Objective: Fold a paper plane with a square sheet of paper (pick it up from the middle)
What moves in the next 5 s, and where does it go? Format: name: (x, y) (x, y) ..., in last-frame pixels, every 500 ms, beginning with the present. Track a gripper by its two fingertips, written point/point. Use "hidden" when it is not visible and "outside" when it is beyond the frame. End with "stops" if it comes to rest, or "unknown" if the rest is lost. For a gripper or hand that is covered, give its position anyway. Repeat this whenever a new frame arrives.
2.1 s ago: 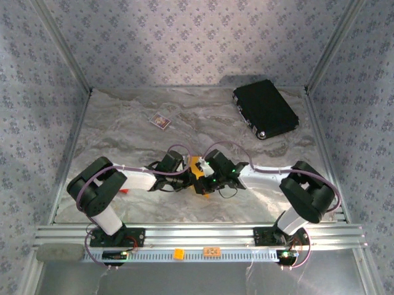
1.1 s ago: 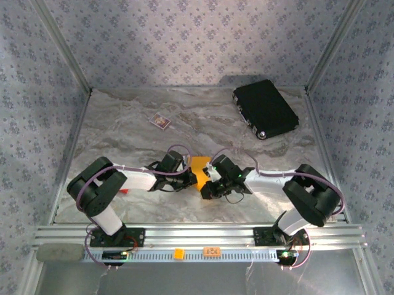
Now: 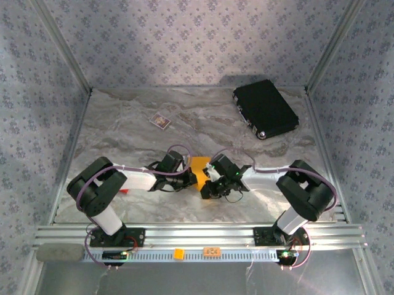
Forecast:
robot's left gripper: (197, 182)/(197, 182) (197, 182)/(197, 182) (197, 182)/(197, 182) (197, 182)/(197, 182) (197, 182)/(197, 182) (196, 182)/(196, 182) (197, 182)/(197, 182) (191, 179)/(191, 179) (182, 173)/(182, 173) (195, 177)/(195, 177) (195, 179)/(195, 179)

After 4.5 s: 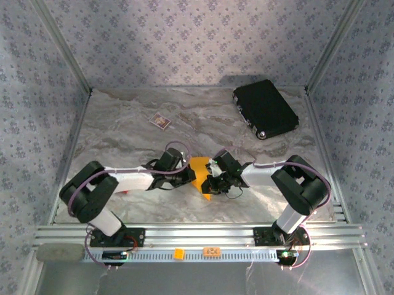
robot's left gripper: (195, 177)/(195, 177) (195, 179)/(195, 179) (195, 178)/(195, 178) (195, 178)/(195, 178) (195, 179)/(195, 179) (195, 178)/(195, 178) (196, 180)/(196, 180) (181, 175)/(181, 175) (178, 171)/(181, 169) (176, 174)/(182, 171) (178, 176)/(184, 171)
robot's right gripper: (202, 192)/(202, 192) (200, 190)/(201, 190) (199, 190)/(199, 190) (208, 200)/(209, 200) (201, 185)/(202, 185) (206, 192)/(206, 192) (207, 191)/(207, 191) (207, 190)/(207, 190) (210, 177)/(216, 178) (208, 177)/(211, 178) (209, 176)/(209, 176)

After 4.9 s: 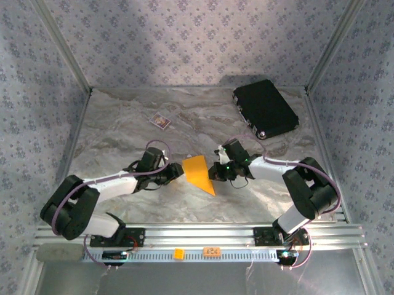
robot's left gripper: (177, 176)/(183, 172) (181, 172)/(190, 166) (187, 171)/(193, 166) (190, 169)/(193, 166) (191, 168)/(193, 166) (192, 168)/(194, 166) stops
robot's right gripper: (209, 177)/(209, 177) (210, 175)/(211, 175) (211, 175)/(211, 175) (212, 174)/(219, 174) (203, 189)/(209, 182) (204, 187)/(209, 180) (205, 185)/(208, 181) (206, 183)/(209, 180) stops

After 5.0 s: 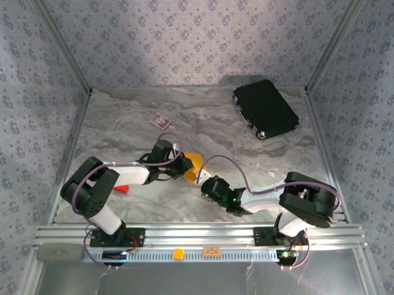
robot's left gripper: (194, 166)/(194, 166) (193, 168)/(194, 166) (180, 164)/(189, 157) (179, 165)/(187, 158) (181, 164)/(184, 161) (189, 167)/(189, 167) (193, 166)/(193, 166) stops
robot's right gripper: (206, 181)/(208, 179) (207, 181)/(208, 181) (204, 183)/(205, 182) (201, 182)/(202, 181) (200, 181)/(200, 181) (200, 180)/(200, 180) stops

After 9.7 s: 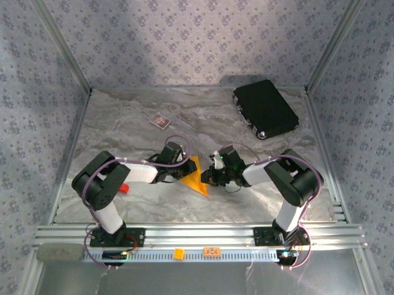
robot's right gripper: (200, 181)/(200, 181) (199, 180)/(201, 181) (202, 185)/(203, 186) (203, 187)/(206, 188) (205, 189)/(207, 190) (207, 191)/(208, 191) (209, 192)/(210, 192) (207, 182)/(208, 182) (195, 182)/(196, 182) (199, 185)/(199, 185) (204, 191)/(205, 191)

